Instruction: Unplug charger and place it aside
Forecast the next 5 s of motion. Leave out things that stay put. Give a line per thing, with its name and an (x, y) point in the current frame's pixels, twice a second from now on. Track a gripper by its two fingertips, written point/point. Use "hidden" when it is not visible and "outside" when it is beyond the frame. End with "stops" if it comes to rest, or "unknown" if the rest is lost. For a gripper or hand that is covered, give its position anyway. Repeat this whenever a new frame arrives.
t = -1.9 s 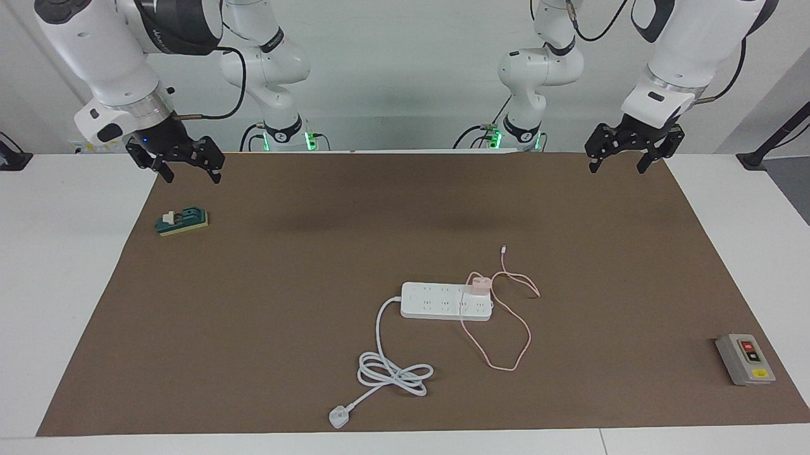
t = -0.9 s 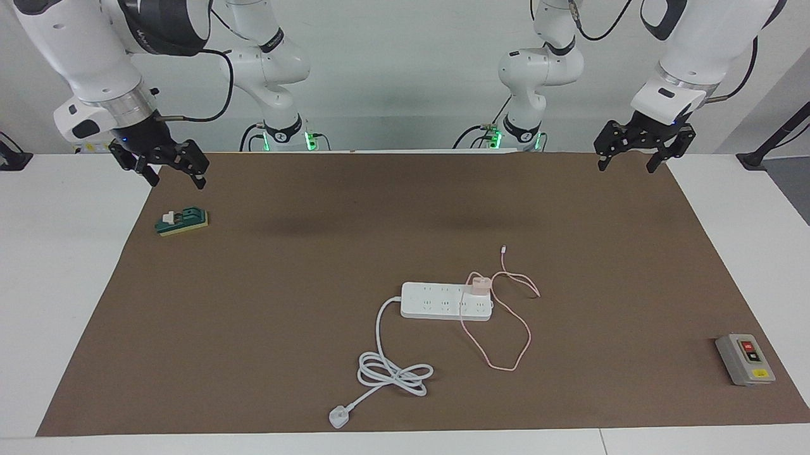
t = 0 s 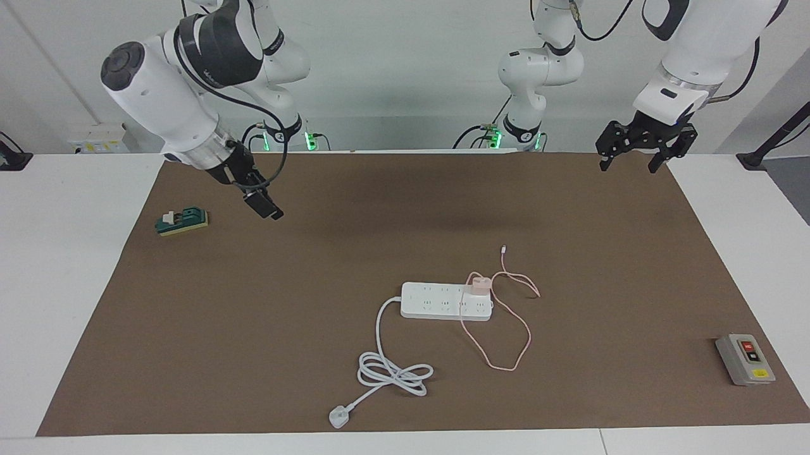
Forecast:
robot's left gripper: (606, 168)/(651, 169) (608, 169)/(653, 170) (607, 173)/(652, 174) (606, 176)/(651, 177) (603, 184)/(647, 184) (601, 185)/(644, 186) (603, 185)/(646, 186) (602, 186)/(646, 187) (602, 188)/(645, 188) (601, 191)/(644, 192) (597, 200)/(638, 196)
robot's right gripper: (265, 187)/(279, 214) (320, 212)/(318, 247) (361, 228)/(361, 262) (377, 255)/(377, 288) (397, 271)/(397, 303) (409, 279)/(410, 311) (420, 277)/(423, 307) (416, 281)/(422, 310) (412, 283)/(418, 312) stops

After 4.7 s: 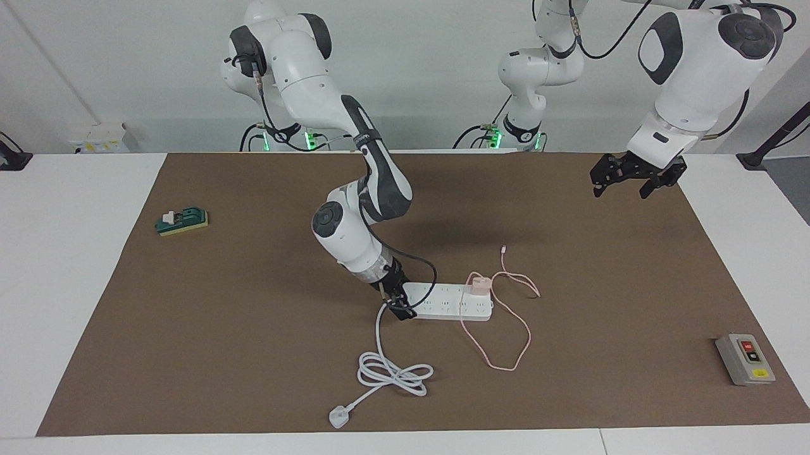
robot's left gripper: (600, 194)/(642, 194) (591, 209)/(628, 198) (564, 251)/(581, 223) (561, 268)/(556, 233) (534, 271)/(526, 236) (501, 281)/(492, 247) (489, 295)/(481, 261) (491, 301)/(484, 268) (483, 299)/(478, 267) (485, 298)/(480, 271) (482, 293)/(481, 283)

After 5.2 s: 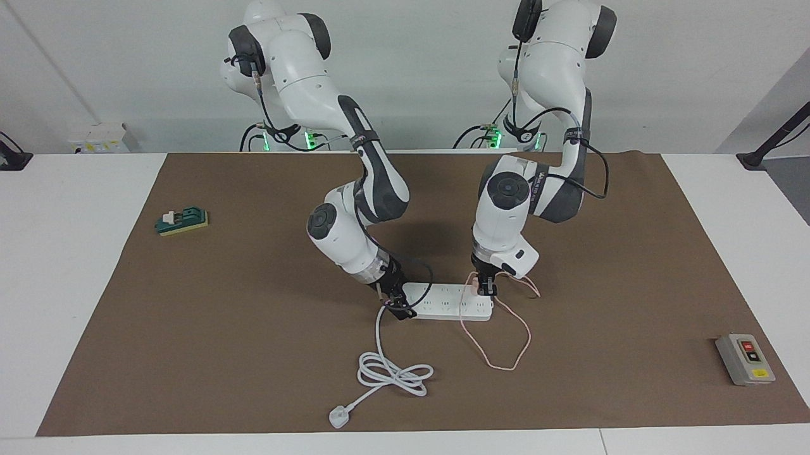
pink charger with cable: (481, 286) (483, 281) (493, 261) (510, 253) (543, 247) (581, 237) (612, 221) (591, 226) (575, 231) stops
robot's left gripper: (483, 293)/(481, 283) (484, 290)/(483, 279) (500, 259)/(499, 248) (506, 259)/(510, 248) (541, 251)/(550, 244) (581, 237)/(591, 233) (611, 221)/(620, 220) (588, 227)/(595, 228) (572, 232)/(578, 235) (569, 229)/(580, 236) (583, 217)/(604, 228)
robot's right gripper: (407, 287)/(413, 315) (407, 287)/(413, 315) (407, 287)/(413, 315) (407, 287)/(412, 315) (407, 287)/(412, 315) (406, 286)/(412, 316) (403, 286)/(413, 313) (384, 285)/(398, 311) (363, 274)/(383, 297) (328, 270)/(355, 289) (312, 267)/(339, 286)

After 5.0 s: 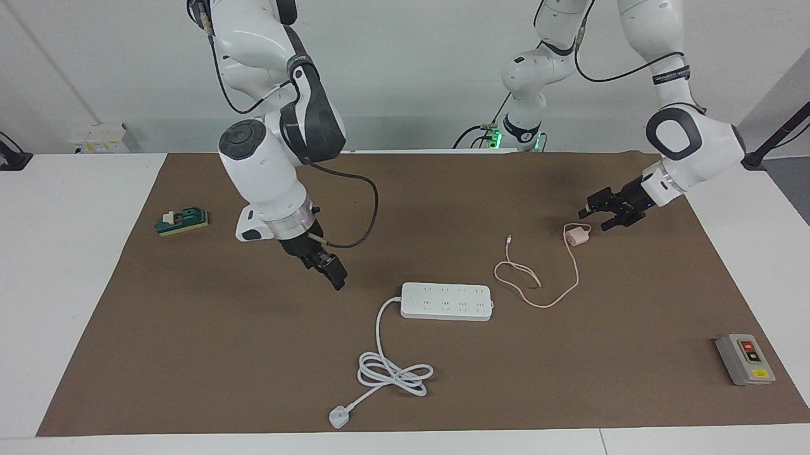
robot's left gripper: (582, 218)/(602, 228) (638, 165)/(665, 171) (674, 146)/(706, 138) (676, 154)/(710, 144) (655, 156)/(692, 148) (628, 152)/(667, 147) (619, 152)/(661, 151) (609, 174)/(651, 173) (599, 170)/(641, 170) stops
robot's right gripper: (312, 267)/(339, 286) (308, 267)/(335, 287) (305, 263)/(332, 283) (302, 244)/(328, 265) (243, 215)/(282, 222) (221, 181)/(264, 182) (213, 167)/(259, 163) (209, 170)/(255, 163) stops

